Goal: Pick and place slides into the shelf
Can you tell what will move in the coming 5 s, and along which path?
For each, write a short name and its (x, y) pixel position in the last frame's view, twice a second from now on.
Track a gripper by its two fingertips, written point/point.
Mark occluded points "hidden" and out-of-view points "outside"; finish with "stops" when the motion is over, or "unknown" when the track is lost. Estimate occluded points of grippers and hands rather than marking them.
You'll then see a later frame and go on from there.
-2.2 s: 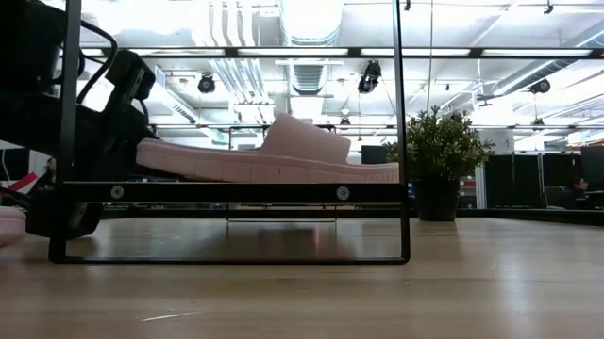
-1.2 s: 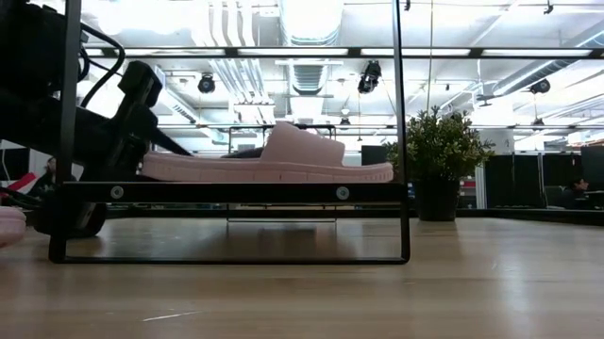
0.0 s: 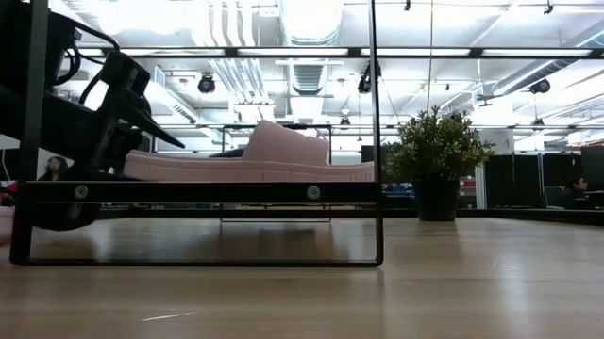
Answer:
black metal shoe rack: (200, 147) (216, 146) stops
robot's left gripper: (162, 183)/(178, 144) (163, 178)/(180, 140) (138, 160)/(155, 124) (146, 101)/(151, 62) (153, 14)/outside outside outside outside outside outside outside

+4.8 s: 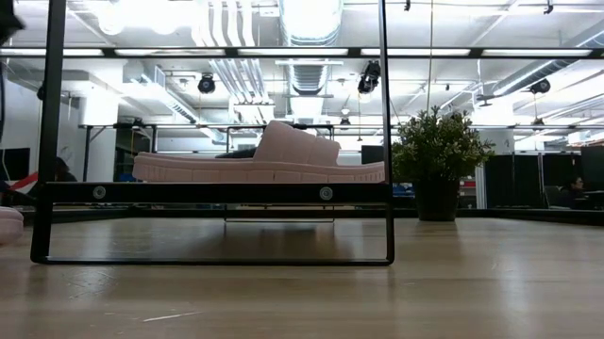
pink slide sandal: (7, 227) (7, 227) (7, 228) (7, 229) (8, 232) (11, 176) (25, 122) (30, 122) (42, 104) (85, 58) (156, 55)
robot's left gripper: outside outside outside outside outside outside outside outside (0, 57)/(0, 57) (97, 13)/(97, 13) outside

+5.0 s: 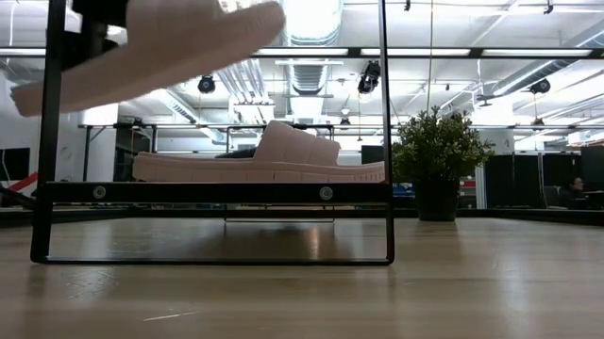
pink slide sandal: (156, 55) (189, 75) (223, 96) (232, 122) (243, 123) (249, 121) (242, 145) (232, 148) (228, 148) stops
black metal shoe rack: (216, 146) (216, 146) (216, 146) (218, 146) (221, 146) (222, 146) (218, 146) (204, 146) (199, 146) stops
robot's left gripper: outside (238, 4)/(238, 4) (253, 32)/(253, 32) (268, 66)/(268, 66) (276, 77)/(276, 77) (292, 79)/(292, 79) (296, 99)/(296, 99) (280, 114)/(297, 90) (256, 121)/(276, 94) (239, 99)/(256, 72) (252, 7)/outside

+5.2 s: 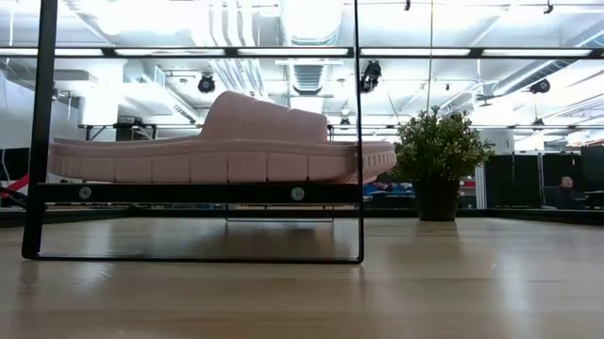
robot's left gripper: outside outside outside outside outside (121, 18)/(121, 18) (141, 56)/(141, 56) (138, 85)/(138, 85) (144, 90)/(144, 90) stops

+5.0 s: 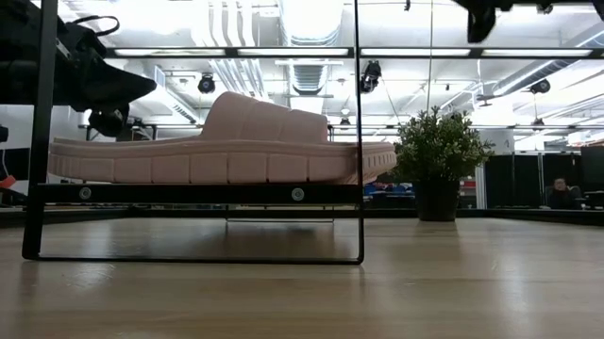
robot's left gripper: (147, 91)/(147, 91) (152, 97)/(152, 97) (152, 96)/(152, 96) (153, 92)/(153, 92) (152, 86)/(152, 86) (144, 74)/(144, 74) (144, 80)/(144, 80) stops
robot's right gripper: outside (445, 23)/(445, 23) (441, 51)/(441, 51) (465, 37)/(465, 37) (479, 56)/(479, 56) (478, 77)/(478, 77) (473, 85)/(473, 86) stops

